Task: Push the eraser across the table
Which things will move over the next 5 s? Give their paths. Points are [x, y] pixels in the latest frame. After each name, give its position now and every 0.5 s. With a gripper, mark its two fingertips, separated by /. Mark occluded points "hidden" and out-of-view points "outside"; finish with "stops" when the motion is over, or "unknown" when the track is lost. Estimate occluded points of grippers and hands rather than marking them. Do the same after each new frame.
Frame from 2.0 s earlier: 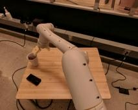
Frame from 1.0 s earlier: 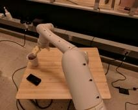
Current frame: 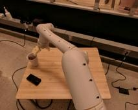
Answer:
robot's right gripper: [49, 53]/[37, 57] [49, 53]/[37, 57] [42, 60]/[30, 67] [41, 60]/[29, 67] [39, 67]/[27, 74] [38, 73]/[29, 79] [35, 74]/[28, 80] [27, 78]/[20, 83] [24, 80]/[21, 83] [23, 84]/[22, 85] [25, 87]/[25, 88]

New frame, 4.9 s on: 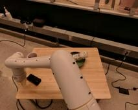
black eraser: [34, 80] [34, 80] [34, 80] [35, 78] [38, 76] [39, 75] stops
robot's right gripper: [25, 87]/[24, 88] [27, 87]/[26, 88] [29, 85]/[29, 85] [33, 81]/[32, 82] [35, 80]/[35, 81] [38, 76]/[38, 77] [39, 74]/[39, 75] [36, 77]/[35, 78] [33, 84]/[32, 84] [33, 83]/[32, 84] [35, 79]/[35, 80]

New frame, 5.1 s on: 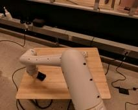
black eraser: [39, 75] [39, 75] [39, 75] [41, 74] [44, 73] [48, 68] [51, 64] stops
robot's right gripper: [36, 79]/[36, 79] [36, 79]/[35, 79] [36, 79]/[35, 80] [37, 78]/[37, 78] [42, 76]/[41, 77] [46, 74]/[46, 75] [52, 69]/[51, 70] [55, 66]/[55, 66] [56, 63]/[56, 63] [58, 60]/[58, 61] [57, 65]/[56, 65]

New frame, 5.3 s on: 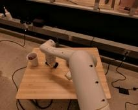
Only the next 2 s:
black eraser: [52, 64] [52, 64] [53, 62] [55, 60] [55, 60]
robot's right gripper: [54, 67]/[53, 68] [51, 67]/[50, 68] [51, 67]/[50, 67] [55, 61]/[54, 61] [57, 61]/[57, 61]

